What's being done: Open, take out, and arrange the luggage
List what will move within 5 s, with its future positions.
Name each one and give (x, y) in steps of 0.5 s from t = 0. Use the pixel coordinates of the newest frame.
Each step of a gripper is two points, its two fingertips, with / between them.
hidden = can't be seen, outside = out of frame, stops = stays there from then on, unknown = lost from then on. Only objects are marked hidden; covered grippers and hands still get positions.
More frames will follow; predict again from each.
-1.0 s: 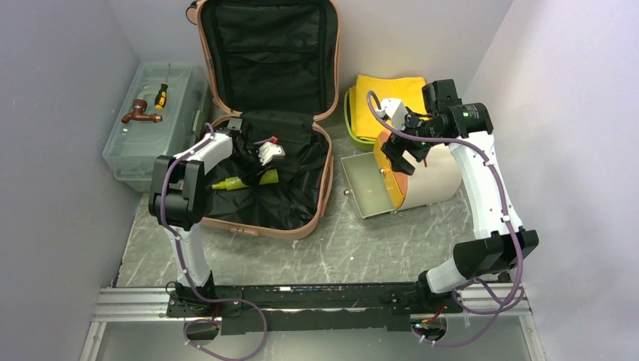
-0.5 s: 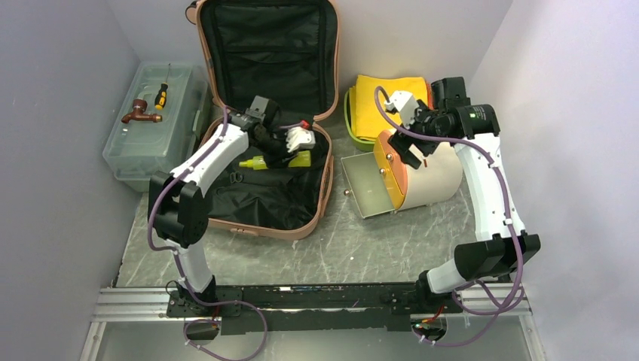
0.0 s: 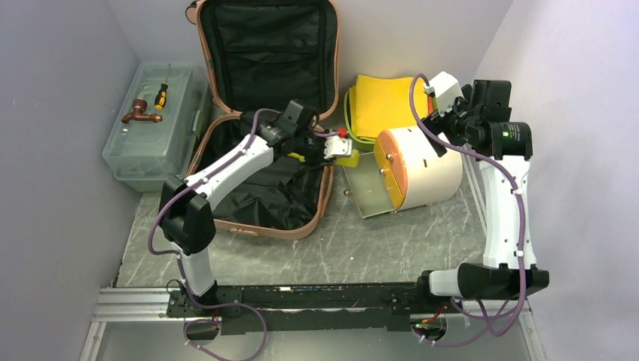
yellow-green bottle: (326, 157) (364, 180) (361, 179) (367, 179) hidden hidden (370, 177) (368, 175) (369, 178) stops
left gripper: (321, 165)/(326, 151) (352, 185)/(358, 172) (357, 186)/(363, 173) (362, 190)/(368, 177) (368, 193)/(374, 180) (371, 189)/(376, 177) (363, 165)/(368, 154) (346, 154)/(350, 145) (345, 164)/(350, 155) (347, 170)/(354, 161) (347, 171)/(354, 161)
right gripper: (432, 146)/(442, 156) (436, 153)/(445, 163) (438, 155)/(447, 166) (437, 152)/(446, 163) (438, 159)/(447, 170) (438, 157)/(447, 168) (437, 148)/(446, 159) stops

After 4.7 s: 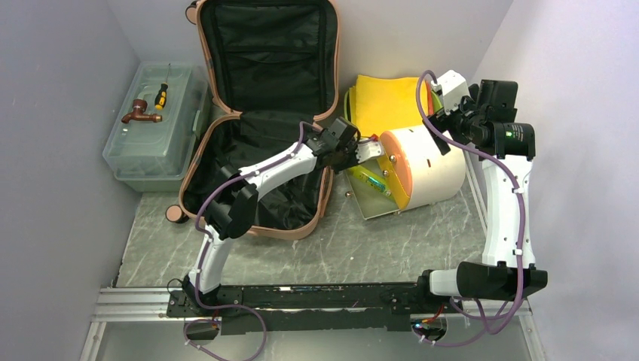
grey-green drawer: (372, 187) (372, 187) (372, 187) (372, 187) (373, 187) (382, 185) (402, 183) (413, 183) stops
left gripper: (348, 171)/(355, 161) (346, 171)/(353, 161) (340, 191)/(351, 179) (339, 209)/(354, 196) (344, 214)/(362, 201) (351, 204)/(365, 190) (365, 195)/(377, 181) (373, 190)/(385, 174) (366, 185)/(379, 168) (311, 147)/(322, 136) (226, 170)/(235, 157)
right gripper: (436, 144)/(445, 155) (435, 144)/(444, 155) (434, 144)/(442, 154) (440, 145)/(452, 149) (452, 145)/(469, 140) (448, 142)/(465, 137) (447, 144)/(466, 140) (447, 147)/(466, 143) (448, 151)/(468, 146) (463, 151)/(484, 147) (471, 150)/(494, 150)

